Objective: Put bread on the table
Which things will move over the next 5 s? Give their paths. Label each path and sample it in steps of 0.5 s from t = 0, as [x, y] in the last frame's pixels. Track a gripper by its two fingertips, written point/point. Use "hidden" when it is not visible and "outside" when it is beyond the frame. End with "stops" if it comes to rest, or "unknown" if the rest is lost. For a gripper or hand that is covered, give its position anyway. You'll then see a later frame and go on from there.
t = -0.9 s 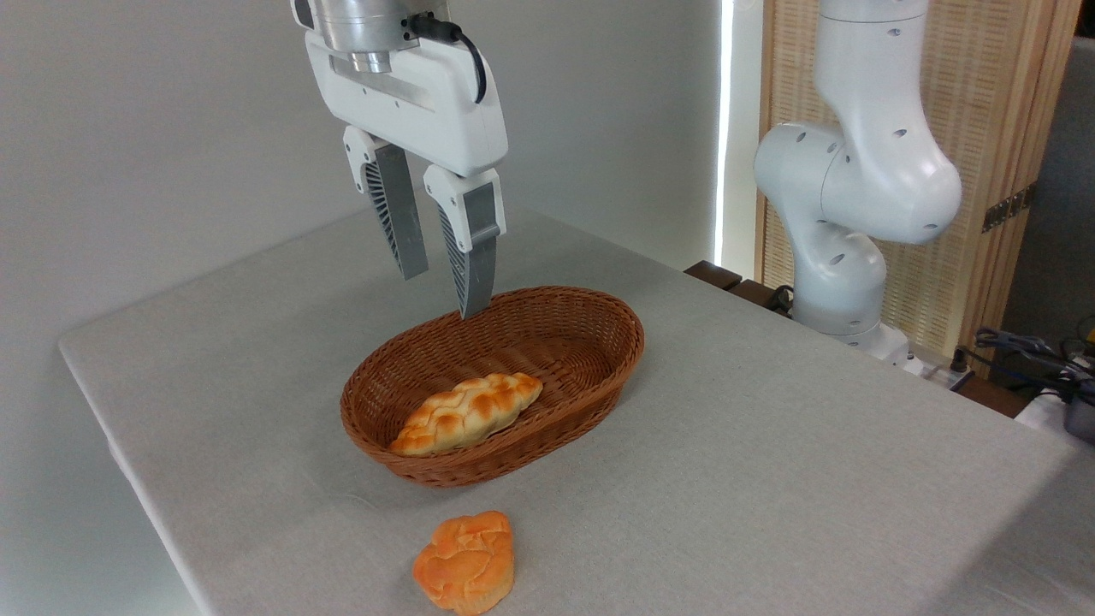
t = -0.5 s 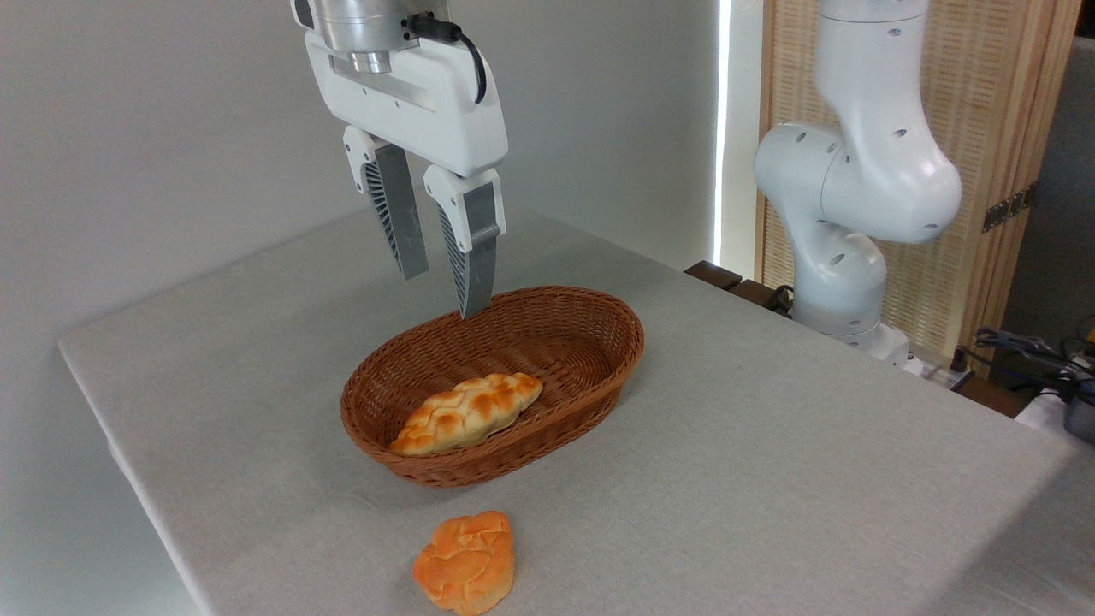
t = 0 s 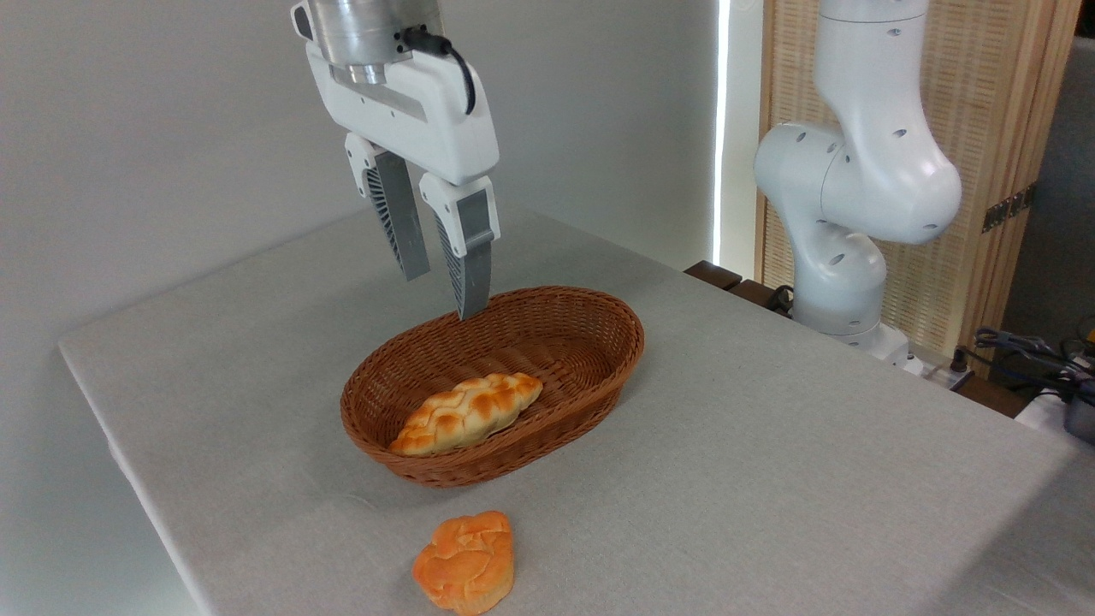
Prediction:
long braided bread: [467, 414] [467, 414] [465, 414] [464, 414] [464, 414] [465, 415] [464, 416] [447, 384] [473, 360] [566, 405] [629, 465]
white robot gripper with grey fingers: [417, 277]/[471, 317] [431, 330]/[481, 370] [453, 363]/[495, 400] [474, 395]/[510, 431] [474, 399]/[507, 435] [477, 405]/[503, 432] [479, 407]/[497, 424] [461, 370]/[478, 384] [484, 347]/[501, 361] [576, 385]/[600, 402] [641, 439]/[670, 459]

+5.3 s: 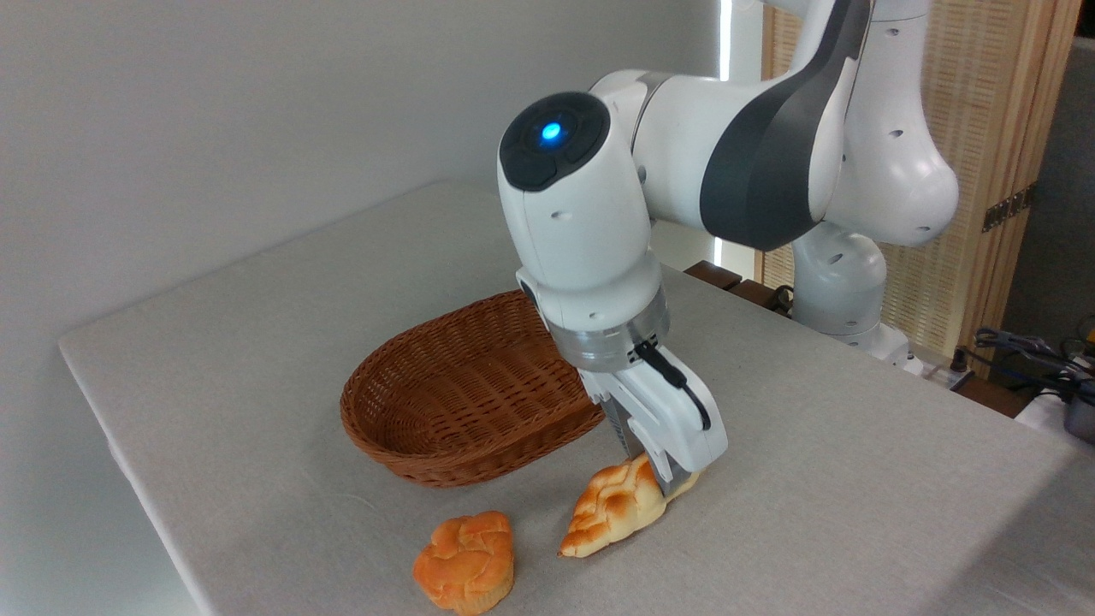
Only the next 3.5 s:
white robot gripper with grey fingers: [642, 474]/[671, 495] [642, 474]/[671, 495] [628, 438]/[688, 498] [555, 361]/[616, 417] [460, 297]/[516, 344] [422, 294]/[479, 334] [421, 300]/[480, 340] [421, 305]/[481, 344]

